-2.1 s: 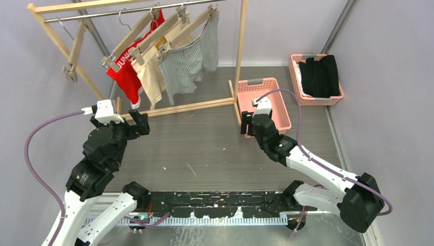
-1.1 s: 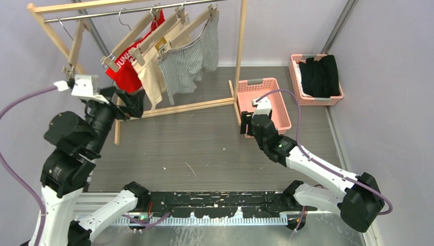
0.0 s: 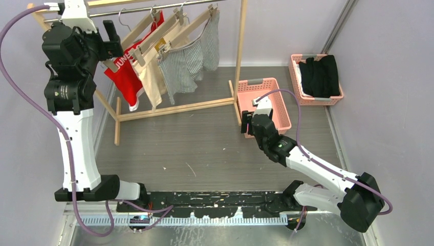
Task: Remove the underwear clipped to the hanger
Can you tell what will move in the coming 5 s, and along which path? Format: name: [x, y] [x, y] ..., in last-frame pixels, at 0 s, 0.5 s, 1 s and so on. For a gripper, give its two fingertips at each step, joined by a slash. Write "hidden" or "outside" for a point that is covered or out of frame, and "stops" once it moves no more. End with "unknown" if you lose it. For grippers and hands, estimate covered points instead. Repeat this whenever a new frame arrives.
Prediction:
red underwear with white lettering: [132, 64] [130, 66] [130, 66] [129, 67] [131, 65] [132, 62] [134, 58] [133, 57] [130, 59] [129, 66] [136, 110]
wooden clip hanger: [130, 38] [130, 40] [130, 39] [129, 40] [130, 39] [128, 37] [124, 35] [120, 36] [116, 39] [115, 47] [127, 87]
robot's left gripper: [87, 38]/[118, 36] [94, 42]/[119, 41] [103, 41]/[122, 41] [108, 44]/[125, 46] [108, 38]/[122, 40] [119, 48]/[125, 49] [119, 48]/[122, 48] [115, 43]/[119, 43] [112, 51]/[116, 51] [112, 59]/[115, 60] [122, 102]/[125, 102]

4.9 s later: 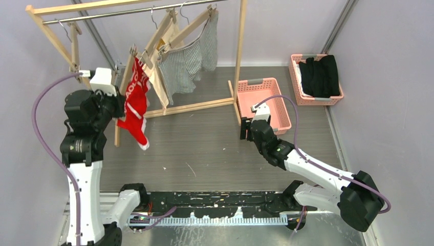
red underwear with white lettering: [136, 103] [157, 133] [177, 151] [183, 142] [189, 140] [190, 146] [182, 156] [172, 158] [189, 146] [197, 145] [207, 140]
beige underwear: [161, 63] [165, 63] [167, 62] [166, 61] [165, 60] [163, 60] [163, 60] [164, 59] [166, 58] [168, 58] [171, 60]
wooden clip hanger: [125, 80] [151, 113] [173, 133] [184, 126] [191, 123] [191, 124] [191, 120] [192, 108] [198, 98] [204, 93] [208, 89]
robot's left gripper: [121, 96]/[124, 96] [148, 137]/[150, 138] [164, 146]/[166, 147] [176, 133]/[177, 134] [176, 133]/[177, 134] [177, 133]/[178, 134] [178, 131]/[178, 132] [179, 117]/[180, 118] [188, 109]/[189, 110] [196, 109]/[197, 110] [199, 107]/[203, 111]
robot's right gripper: [242, 126]/[256, 125] [238, 119]/[253, 118] [235, 87]/[253, 85] [227, 96]/[235, 87] [223, 108]/[226, 96] [211, 112]/[213, 102] [212, 108]/[213, 104] [211, 106]/[216, 95] [199, 104]/[202, 92] [199, 86]/[201, 81] [201, 84]/[201, 83]

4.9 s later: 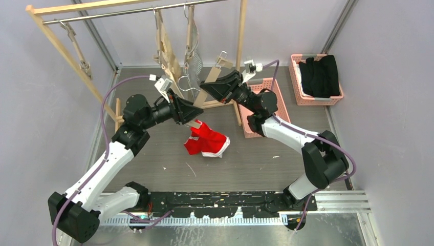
red underwear with white lettering: [207, 140] [207, 140] [206, 141] [211, 147] stops
beige underwear: [171, 59] [174, 65] [176, 65] [175, 64] [175, 64] [175, 64] [175, 64] [175, 64] [175, 67] stops
wooden clip hanger: [207, 89] [210, 90] [212, 92] [212, 93] [212, 93] [213, 92] [213, 93] [213, 94] [199, 88] [146, 99] [127, 107]
robot's left gripper: [199, 106]/[203, 110] [189, 107]/[198, 115] [195, 116]/[199, 120] [194, 112]/[200, 119] [198, 109]/[201, 112] [202, 110]/[204, 113] [202, 111]/[204, 114] [203, 114]/[204, 115] [192, 112]/[193, 112] [144, 125]/[145, 126] [126, 129]/[128, 129]
robot's right gripper: [201, 83]/[201, 82] [204, 85]/[204, 84] [206, 87]/[206, 85] [207, 87]/[207, 85] [206, 87]/[206, 86] [207, 87]/[207, 85] [206, 88]/[206, 86] [206, 88]/[206, 86] [204, 102]/[209, 88] [213, 123]/[230, 114] [221, 149]/[237, 139]

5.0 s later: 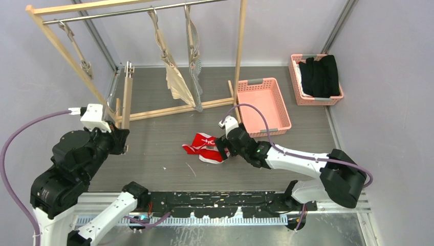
red underwear with white lettering: [212, 147] [218, 136] [225, 123] [241, 114] [258, 106] [260, 105] [259, 107] stops
beige underwear: [175, 69] [174, 68] [173, 67] [172, 66] [172, 66] [171, 64] [170, 63] [170, 62] [169, 60] stops
wooden clip hanger: [127, 107] [128, 94] [130, 80] [131, 63] [132, 46] [126, 38] [119, 38] [111, 37] [107, 41] [105, 46] [105, 45]
robot's left gripper: [126, 129]/[128, 129] [141, 116]/[143, 116] [129, 97]/[130, 97] [127, 86]/[129, 86] [133, 68]/[134, 68] [121, 56]/[123, 56] [110, 54]/[112, 53] [111, 53]/[112, 53] [108, 60]/[116, 59] [97, 60]/[109, 58] [97, 60]/[110, 59]
robot's right gripper: [221, 149]/[237, 138] [224, 150]/[225, 150] [238, 115]/[239, 114] [279, 85]/[280, 85] [279, 90]/[280, 90] [271, 96]/[272, 96] [267, 101]/[268, 101] [265, 103]/[266, 103] [265, 105]/[266, 105] [264, 108]/[268, 108] [261, 105]/[275, 105]

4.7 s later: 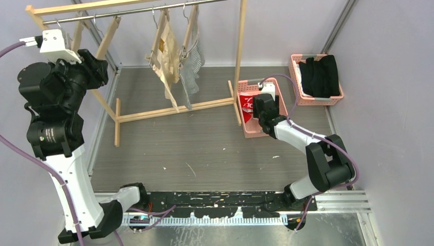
beige underwear: [167, 59] [167, 59] [166, 59] [165, 59] [163, 59] [162, 59] [162, 57] [163, 54] [160, 52] [157, 70] [157, 105]
wooden clip hanger: [103, 48] [107, 43] [111, 40] [117, 39] hidden hidden hidden hidden [109, 41] stops
wooden clip hanger: [158, 37] [158, 37] [157, 37] [157, 37] [157, 37] [157, 36] [158, 33] [159, 29] [153, 30] [149, 51] [151, 86]
robot's left gripper: [92, 62]/[106, 60] [110, 50]/[121, 50] [143, 25]/[153, 26] [145, 38]/[153, 39] [147, 42]/[156, 44] [146, 43]/[155, 44] [149, 43]/[154, 44] [152, 41]/[154, 42] [146, 41]/[149, 41] [141, 48]/[144, 48] [145, 101]/[147, 102]
robot's right gripper: [260, 109]/[273, 108] [262, 98]/[277, 99] [258, 99]/[273, 99] [259, 99]/[275, 99] [257, 100]/[273, 100] [258, 102]/[273, 101] [256, 102]/[272, 102] [256, 103]/[271, 102] [254, 105]/[269, 104] stops

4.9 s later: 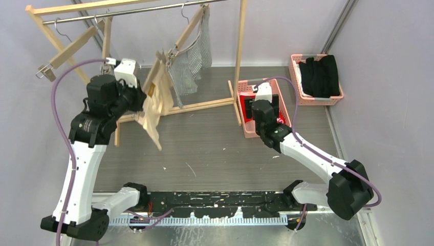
beige underwear: [154, 101] [176, 136] [191, 152] [198, 148] [199, 148] [188, 157] [181, 162] [197, 159] [202, 156] [204, 152] [209, 151]
wooden clip hanger: [149, 82] [171, 119] [186, 136] [193, 132] [194, 130] [195, 124] [201, 116] [213, 113] [219, 108] [220, 103] [222, 103]
robot's left gripper: [143, 94]/[145, 95] [162, 133]/[164, 134] [176, 142]/[178, 144] [182, 138]/[182, 139] [181, 137]/[182, 138] [182, 135]/[182, 137] [185, 124]/[186, 125] [199, 123]/[200, 124] [204, 120]/[205, 121] [206, 117]/[207, 119] [204, 116]/[208, 122]
robot's right gripper: [252, 106]/[270, 104] [240, 105]/[257, 101] [230, 101]/[243, 91] [221, 113]/[227, 100] [221, 111]/[223, 105] [220, 113]/[222, 103] [227, 109]/[231, 99] [222, 108]/[222, 97] [218, 104]/[219, 94] [219, 99]/[219, 98] [220, 99]/[220, 98]

